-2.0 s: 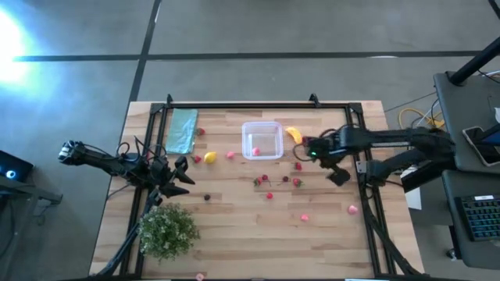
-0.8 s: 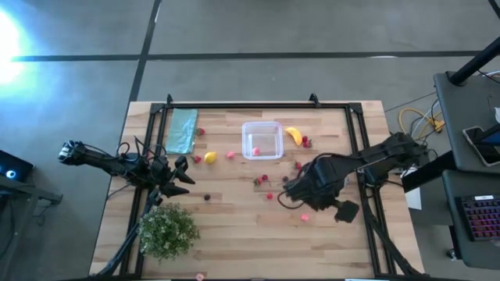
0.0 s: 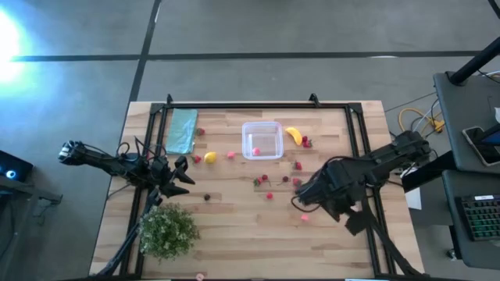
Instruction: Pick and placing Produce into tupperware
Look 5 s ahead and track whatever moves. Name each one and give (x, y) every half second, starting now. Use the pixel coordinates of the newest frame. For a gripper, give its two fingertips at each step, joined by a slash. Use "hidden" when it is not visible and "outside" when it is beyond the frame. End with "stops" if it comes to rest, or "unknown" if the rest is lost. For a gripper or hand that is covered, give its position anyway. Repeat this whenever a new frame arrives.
robot's right gripper: (340, 222)/(356, 235) (323, 193)/(339, 207) (283, 159)/(299, 159) (270, 164)/(286, 156) (311, 187)/(327, 180) (342, 208)/(351, 193) (340, 192)/(342, 176) (343, 187)/(343, 171) (347, 188)/(348, 173) (345, 188)/(346, 173) (346, 185)/(346, 176)

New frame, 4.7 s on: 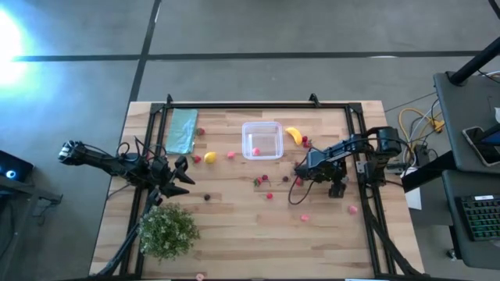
red berry with pale leaves: (343, 179) hidden hidden hidden hidden (263, 144) stops
robot's right gripper: (345, 186)/(346, 175) (346, 185)/(347, 178) (307, 191)/(309, 186) (265, 156)/(269, 151) (257, 146)/(264, 137) (311, 167)/(315, 153) (357, 201)/(362, 188) (351, 218)/(355, 205) (354, 221)/(356, 208) (356, 217)/(358, 206) (351, 218)/(354, 208)

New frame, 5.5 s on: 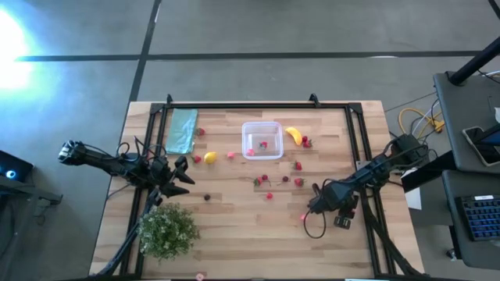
pale pink round fruit: hidden hidden hidden (269, 152) (259, 154) stops
red strawberry: (307, 144) (307, 144) (307, 144) (307, 144) (307, 144) hidden hidden hidden hidden hidden (266, 148)
robot's right gripper: (352, 214)/(353, 209) (302, 197)/(305, 192) (267, 142)/(271, 138) (274, 139)/(281, 129) (307, 137)/(313, 128) (309, 146)/(314, 136) (307, 150)/(312, 140) (304, 147)/(308, 140) (308, 146)/(310, 141) (291, 142)/(294, 137) (268, 144)/(272, 136)

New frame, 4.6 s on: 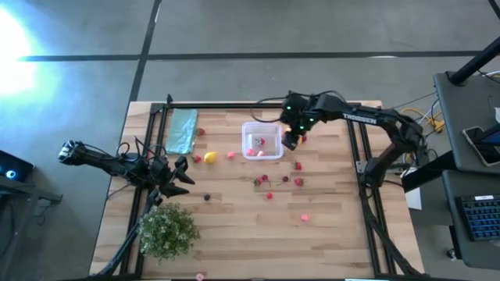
dark red cherry: (304, 138) (304, 138) hidden hidden hidden hidden hidden hidden hidden (272, 150) hidden
robot's right gripper: (285, 141)/(288, 136) (271, 144)/(275, 135) (301, 141)/(303, 132) (304, 141)/(303, 131) (306, 145)/(305, 135) (304, 145)/(304, 137) (308, 144)/(308, 140) (291, 146)/(291, 141) (270, 143)/(272, 135) (270, 139)/(274, 129) (270, 149)/(273, 138)

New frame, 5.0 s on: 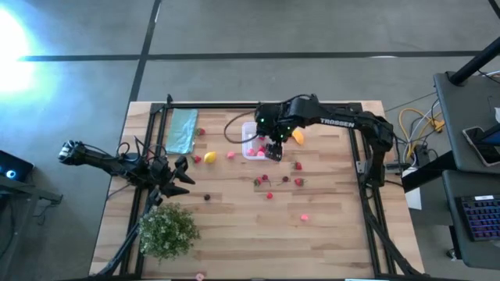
robot's right gripper: (269, 151)/(272, 140) (250, 194)/(249, 180) (248, 216)/(251, 201) (246, 225)/(250, 211) (238, 238)/(239, 223) (260, 260)/(256, 243) (283, 272)/(277, 254) (283, 264)/(277, 247) (286, 259)/(279, 241) (269, 206)/(272, 192) (283, 136)/(292, 130)

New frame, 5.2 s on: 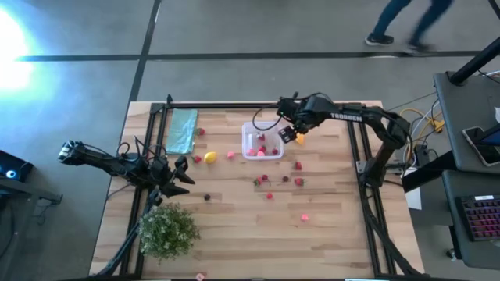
yellow banana: (295, 135) (295, 135) (295, 135) (295, 135) (297, 134) (297, 134) (284, 121) (261, 145) stops
robot's right gripper: (292, 135)/(302, 129) (291, 137)/(301, 129) (292, 137)/(302, 128) (290, 136)/(299, 128) (294, 137)/(302, 131) (295, 138)/(300, 134) (282, 126)/(287, 123) (264, 135)/(271, 130) (284, 113)/(294, 113) (276, 108)/(285, 113) (278, 123)/(287, 129)

